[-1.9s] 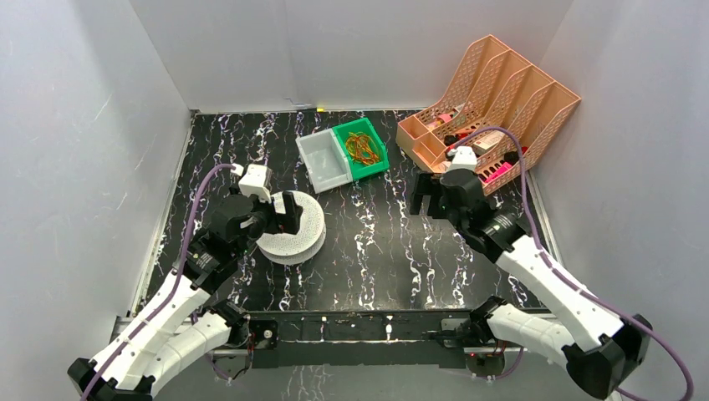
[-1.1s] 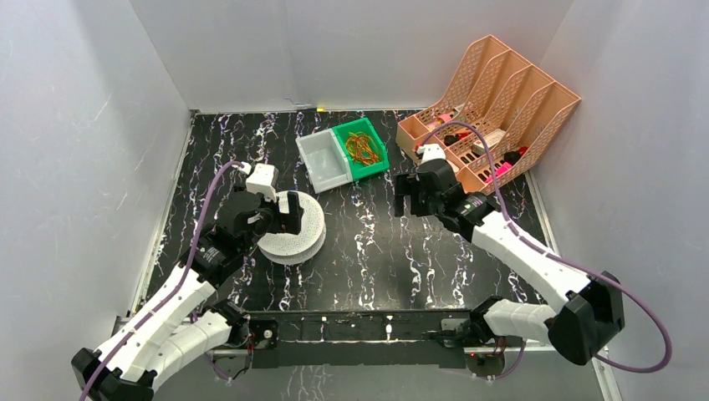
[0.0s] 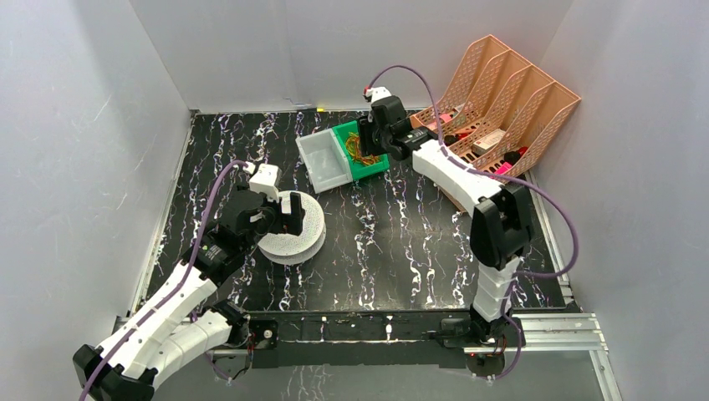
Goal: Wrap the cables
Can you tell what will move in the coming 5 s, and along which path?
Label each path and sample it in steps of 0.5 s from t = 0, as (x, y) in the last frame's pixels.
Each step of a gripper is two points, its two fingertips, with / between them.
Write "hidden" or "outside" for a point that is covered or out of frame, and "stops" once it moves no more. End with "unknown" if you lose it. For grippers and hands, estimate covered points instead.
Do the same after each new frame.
red cable: (361, 148) (361, 148) (361, 148) (361, 148) (360, 143) (358, 136) (366, 125) (380, 123) (407, 151) (416, 169) (419, 176)
robot's left gripper: (270, 203)/(304, 210) (270, 204)/(305, 211) (271, 204)/(305, 212) (271, 204)/(305, 212) (271, 204)/(305, 212) (271, 204)/(305, 211) (271, 204)/(305, 212) (276, 205)/(309, 215) (299, 207)/(327, 221) (340, 193)/(355, 215) (375, 207)/(383, 226)
robot's right gripper: (360, 147)/(374, 144) (358, 139)/(367, 137) (351, 142)/(359, 141) (352, 146)/(357, 146) (355, 144)/(355, 144) (358, 113)/(358, 113) (363, 101)/(363, 101) (389, 98)/(389, 98) (420, 116)/(420, 116) (425, 137)/(425, 137) (430, 142)/(430, 142)

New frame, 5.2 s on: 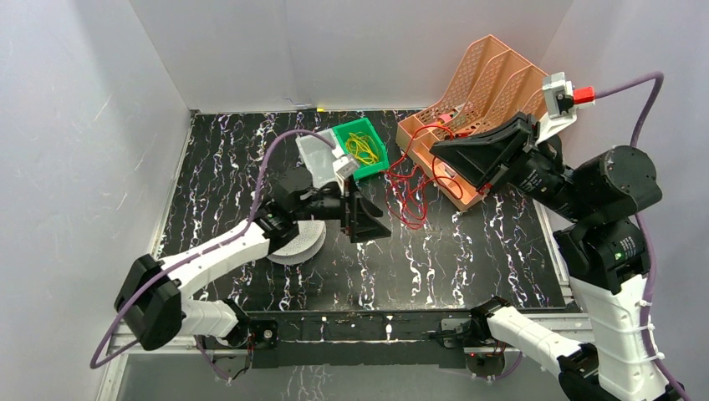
red cable: (420, 178) (420, 185) (422, 188) (426, 191) (417, 202) (399, 210) (384, 217) (366, 230) (357, 238) stops
robot's left gripper: (383, 214)/(391, 233) (396, 214)/(402, 232) (405, 220)/(406, 233) (407, 227)/(407, 228) (379, 235)/(379, 236) (347, 219)/(347, 221) (335, 205)/(335, 206) (336, 192)/(337, 194) (345, 203)/(346, 205) (352, 217)/(353, 218) (353, 217)/(353, 219)
robot's right gripper: (431, 142)/(431, 142) (430, 144)/(430, 144) (433, 145)/(433, 145) (441, 146)/(441, 146) (458, 138)/(458, 138) (453, 193)/(453, 193) (469, 227)/(469, 227) (417, 221)/(443, 225) (397, 217)/(417, 204) (382, 235)/(384, 213) (357, 258)/(351, 230)

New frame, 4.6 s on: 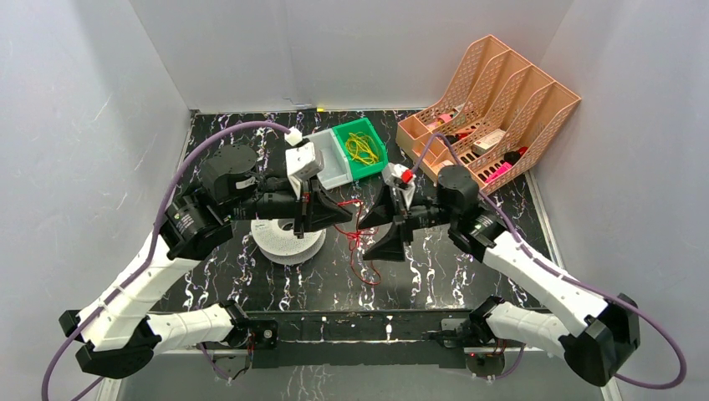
red cable: (357, 236) (357, 242) (365, 251) (378, 236) (394, 211) (423, 190) (405, 218) (388, 248) (379, 273) (380, 283) (383, 285)
robot's left gripper: (353, 217)/(353, 218) (351, 218)/(351, 220) (339, 209)/(340, 210) (315, 182)/(316, 184) (317, 199)/(318, 201) (333, 219)/(334, 221) (339, 229)/(340, 230) (345, 237)/(346, 239) (346, 246)/(347, 247) (349, 253)/(349, 254) (351, 254)/(351, 256)
robot's right gripper: (362, 255)/(357, 227) (349, 259)/(345, 241) (374, 241)/(374, 241) (410, 210)/(410, 210) (444, 187)/(444, 187) (499, 145)/(499, 145) (448, 206)/(472, 211) (403, 223)/(429, 210) (374, 240)/(383, 213) (355, 251)/(354, 231) (352, 248)/(352, 248)

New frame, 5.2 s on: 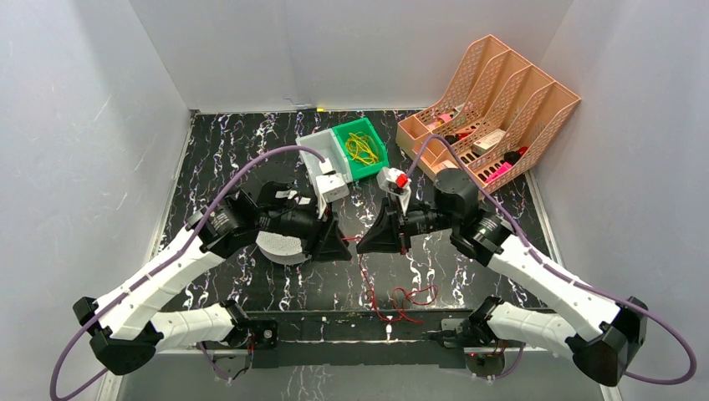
red cable: (384, 286) (385, 278) (397, 271) (399, 276) (407, 274) (407, 276) (405, 275) (402, 269) (405, 264) (406, 261) (396, 263)
white spool: (291, 227) (291, 227) (291, 227) (291, 227) (288, 227) (282, 222) (286, 225) (303, 240) (325, 240) (345, 240) (346, 239)
robot's left gripper: (348, 246)/(352, 256) (314, 202)/(339, 229) (292, 210)/(324, 229) (295, 222)/(320, 244) (295, 219)/(313, 235) (296, 215)/(298, 217) (284, 212)/(286, 213) (297, 223)/(300, 224) (325, 220)/(327, 221) (332, 223)/(334, 223) (331, 220)/(338, 223)
robot's right gripper: (356, 248)/(356, 248) (371, 226)/(371, 226) (398, 212)/(398, 212) (407, 223)/(407, 223) (421, 228)/(421, 228) (422, 230)/(422, 230) (416, 224)/(416, 224) (410, 208)/(410, 208) (417, 208)/(417, 208) (416, 209)/(416, 209) (385, 213)/(385, 213)

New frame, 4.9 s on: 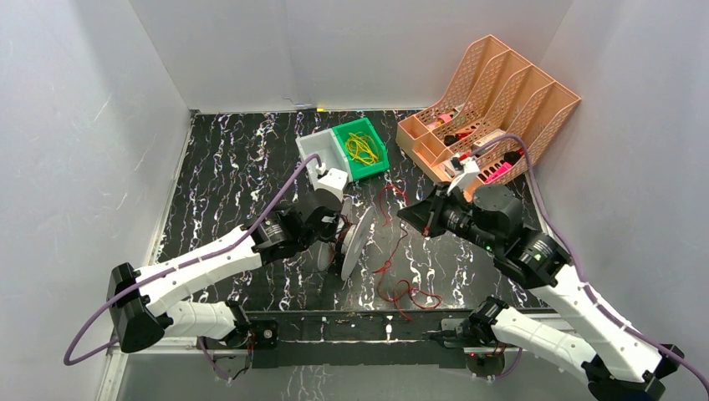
red cable: (398, 263) (385, 269) (380, 268) (380, 269) (380, 269) (380, 269) (380, 270) (380, 270) (382, 268) (380, 268) (364, 260)
white spool: (346, 239) (345, 237) (343, 235) (343, 234) (343, 233) (343, 233) (343, 233) (345, 234) (346, 243) (339, 245) (320, 220)
robot's left gripper: (332, 221)/(337, 223) (326, 216)/(338, 221) (322, 205)/(343, 213) (325, 203)/(347, 211) (329, 205)/(351, 213) (334, 206)/(349, 212) (339, 208)/(343, 210) (338, 209)/(340, 210) (338, 217)/(339, 218) (325, 207)/(327, 208) (305, 187)/(307, 188)
robot's right gripper: (398, 211)/(398, 211) (367, 215)/(367, 215) (357, 210)/(357, 210) (359, 215)/(359, 215) (358, 215)/(358, 215) (355, 214)/(355, 214) (354, 218)/(354, 218) (361, 211)/(361, 211) (381, 210)/(381, 210) (390, 221)/(395, 221) (389, 232)/(405, 230)

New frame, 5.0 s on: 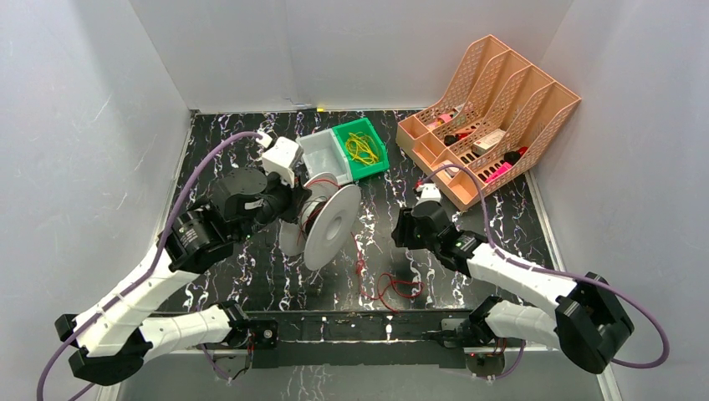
red cable: (364, 260) (360, 257) (360, 257) (359, 257) (357, 256) (346, 254) (339, 263) (335, 282) (357, 251) (362, 243) (357, 238)
white spool: (320, 220) (312, 211) (310, 208) (311, 207) (311, 206) (313, 189) (318, 195) (322, 221) (339, 223) stops
robot's left gripper: (309, 189)/(311, 190) (300, 180)/(302, 181) (299, 177)/(302, 178) (300, 176)/(303, 177) (299, 175)/(301, 176) (299, 158)/(302, 159) (309, 155)/(312, 155) (312, 186)/(314, 187) (318, 205)/(320, 206) (328, 212)/(330, 213) (323, 212)/(325, 214)
robot's right gripper: (393, 233)/(407, 233) (375, 244)/(392, 237) (360, 268)/(375, 261) (345, 264)/(356, 249) (341, 265)/(342, 262) (335, 282)/(335, 282) (324, 298)/(324, 298) (325, 258)/(325, 258) (359, 210)/(359, 210) (388, 205)/(388, 205) (374, 215)/(375, 214)

